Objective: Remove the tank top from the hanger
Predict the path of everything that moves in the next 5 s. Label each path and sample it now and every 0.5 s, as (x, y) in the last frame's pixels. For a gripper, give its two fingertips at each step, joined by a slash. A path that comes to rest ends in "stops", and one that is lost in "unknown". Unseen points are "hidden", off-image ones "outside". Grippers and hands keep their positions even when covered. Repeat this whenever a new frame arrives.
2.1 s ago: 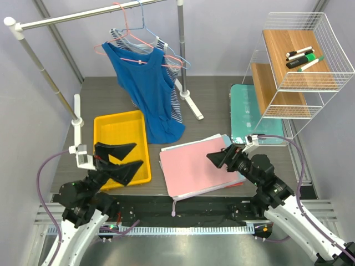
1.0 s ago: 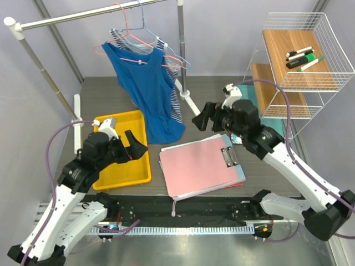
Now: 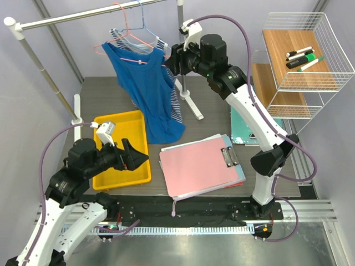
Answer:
robot's left gripper: (133, 154)/(148, 156) (132, 156)/(147, 157) (131, 157)/(146, 159) (130, 158)/(146, 159) (130, 158)/(146, 160) (130, 158)/(145, 160) stops
robot's right gripper: (165, 63)/(174, 58) (161, 63)/(171, 55) (159, 68)/(165, 61) (160, 63)/(165, 59) (160, 46)/(173, 36) (163, 52)/(173, 47) (157, 62)/(166, 57) (158, 57)/(171, 49) (152, 59)/(164, 51) (152, 61)/(162, 53) (150, 60)/(157, 54)

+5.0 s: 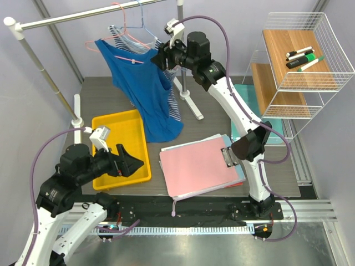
blue tank top: (145, 93) (143, 92) (141, 91) (140, 91) (141, 87) (154, 95) (170, 111) (181, 125) (181, 129) (184, 130) (189, 138)
pink wire hanger: (129, 44) (128, 44) (127, 44) (127, 44) (130, 39) (153, 59) (174, 80) (184, 94) (184, 102) (190, 109) (208, 123)
robot's left gripper: (128, 159)/(143, 161) (127, 160)/(143, 162) (126, 161)/(142, 162) (126, 161)/(142, 162) (128, 160)/(143, 162) (126, 144)/(138, 149) (127, 103)/(140, 103) (140, 95)/(153, 95) (144, 93)/(154, 92) (143, 92)/(143, 92) (139, 95)/(140, 95)
robot's right gripper: (150, 60)/(158, 54) (147, 61)/(153, 54) (145, 61)/(148, 57) (146, 61)/(146, 60) (153, 53)/(153, 53) (174, 74)/(174, 73) (203, 100)/(203, 100) (211, 114)/(211, 114) (213, 121)/(214, 120) (223, 129)/(223, 129) (236, 144)/(237, 143)

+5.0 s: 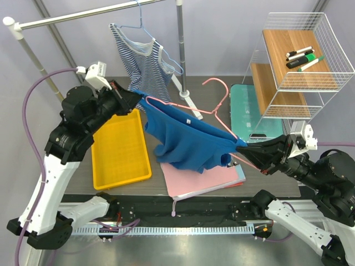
blue tank top: (189, 138) (190, 145) (190, 151) (185, 152) (182, 154) (179, 153) (175, 152) (174, 152) (176, 151) (176, 151) (178, 141)
pink wire hanger: (208, 123) (189, 111) (172, 101) (162, 104) (152, 110) (143, 113) (136, 115) (126, 119) (119, 124) (116, 127) (107, 134)
robot's left gripper: (139, 94)/(139, 94) (145, 111)/(154, 112) (139, 98)/(150, 105) (151, 90)/(163, 93) (146, 89)/(157, 92) (146, 90)/(148, 91) (136, 90)/(137, 90) (128, 93)/(129, 93) (126, 91)/(127, 91) (125, 93)/(125, 93) (122, 94)/(123, 94)
robot's right gripper: (236, 144)/(237, 143) (223, 129)/(224, 128) (198, 116)/(199, 115) (188, 118)/(189, 117) (182, 122)/(182, 122) (172, 120)/(173, 120) (164, 120)/(165, 120) (161, 119)/(164, 112) (191, 123)/(206, 106) (175, 147)/(188, 132) (166, 137)/(169, 134)

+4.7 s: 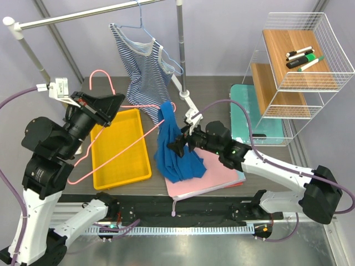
blue tank top: (176, 150) (179, 136) (181, 121) (168, 96) (132, 116) (125, 140) (122, 158) (119, 159) (119, 158) (120, 161) (119, 161)
pink wire hanger: (114, 127) (104, 139) (94, 150) (77, 165) (54, 182) (54, 185) (62, 180) (71, 177) (80, 175) (94, 167) (111, 161)
robot's left gripper: (123, 93)/(124, 93) (121, 96)/(122, 96) (101, 112)/(101, 112) (80, 125)/(80, 125) (47, 142)/(47, 142) (41, 153)/(42, 153) (51, 147)/(51, 147) (67, 141)/(67, 141) (74, 139)/(75, 139) (94, 130)/(94, 130) (117, 134)/(117, 135)
robot's right gripper: (168, 145)/(180, 130) (169, 133)/(170, 132) (182, 102)/(183, 101) (166, 62)/(167, 62) (121, 85)/(122, 84) (115, 127)/(115, 126) (109, 142)/(110, 141) (91, 157)/(91, 156) (101, 143)/(103, 141) (123, 149)/(134, 141) (178, 141)/(190, 136)

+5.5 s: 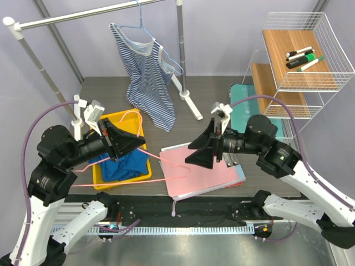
pink wire hanger: (130, 161) (132, 159) (139, 152) (137, 124) (127, 72) (111, 56) (96, 53) (93, 48) (98, 46) (102, 45) (107, 48)
robot's left gripper: (145, 138)/(146, 139) (145, 144)/(145, 144) (120, 126)/(136, 137) (73, 131)/(96, 128) (65, 141)/(87, 137) (75, 142)/(96, 140) (68, 148)/(88, 147) (68, 149)/(88, 148) (68, 150)/(88, 149) (71, 150)/(90, 149) (81, 148)/(100, 148)
robot's right gripper: (184, 159)/(187, 147) (170, 182)/(171, 177) (174, 169)/(174, 168) (169, 149)/(170, 149) (148, 111)/(149, 111) (127, 82)/(127, 81) (115, 88)/(116, 87) (109, 81)/(109, 81) (111, 79)/(111, 79) (108, 83)/(109, 83) (103, 99)/(117, 93)

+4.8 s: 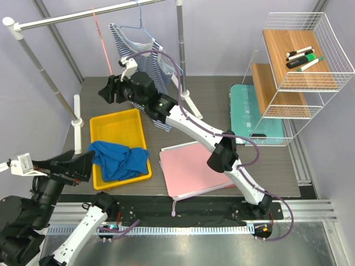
pink wire hanger: (103, 46) (113, 51) (112, 50) (108, 53) (110, 51) (104, 53) (102, 54) (101, 54) (104, 54) (109, 53) (113, 51)
robot's left gripper: (75, 149)/(94, 149) (94, 151)/(110, 152) (131, 119)/(144, 116) (142, 54)/(160, 49) (134, 44)/(147, 37) (138, 41)/(149, 35) (145, 43)/(153, 38) (146, 36)/(151, 33) (148, 34)/(151, 33) (149, 33)/(150, 33) (150, 32)/(151, 32)
robot's right gripper: (100, 93)/(110, 89) (117, 103)/(136, 95) (175, 125)/(196, 119) (186, 128)/(208, 122) (186, 128)/(209, 120) (184, 128)/(206, 120) (186, 129)/(208, 120) (185, 130)/(207, 121) (186, 129)/(208, 121) stops

